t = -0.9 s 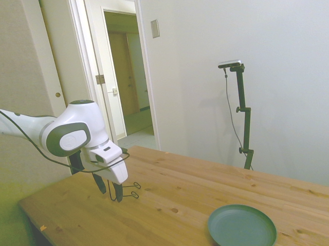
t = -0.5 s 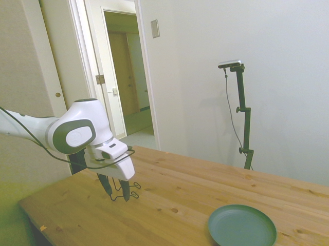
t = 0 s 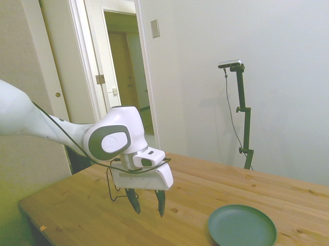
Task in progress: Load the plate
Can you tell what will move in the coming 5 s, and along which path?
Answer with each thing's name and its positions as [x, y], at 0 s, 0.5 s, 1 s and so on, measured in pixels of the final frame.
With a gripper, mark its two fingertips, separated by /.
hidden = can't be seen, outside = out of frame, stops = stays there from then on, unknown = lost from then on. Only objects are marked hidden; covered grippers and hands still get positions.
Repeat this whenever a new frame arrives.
green plate: [242, 228] [242, 228] [242, 228] [242, 228] [242, 228] [243, 228] [244, 228] [247, 227] [250, 226] [235, 213] [203, 181]
gripper: [159, 211]/[139, 209] [175, 219]/[151, 222] [183, 220]/[159, 227] [207, 226]/[183, 237] [227, 223]/[204, 237] [238, 226]/[216, 244] [234, 232]/outside [228, 235]/[221, 242] [224, 238]/[224, 238] [206, 222]/[206, 222] [177, 178]/[177, 178]

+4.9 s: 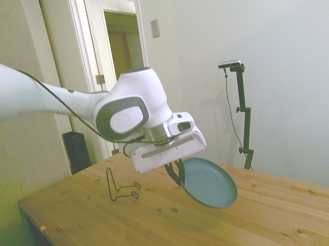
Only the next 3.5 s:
green plate: [209, 182] [181, 175] [158, 171] [140, 171] [123, 171] [118, 173] [113, 173] [115, 177]
gripper: [182, 185]/[182, 185] [151, 167]/[151, 167] [143, 165]/[143, 165] [125, 155]/[125, 155] [112, 160]/[112, 160] [103, 164]/[103, 164] [101, 161]/[101, 161] [102, 166]/[102, 166]

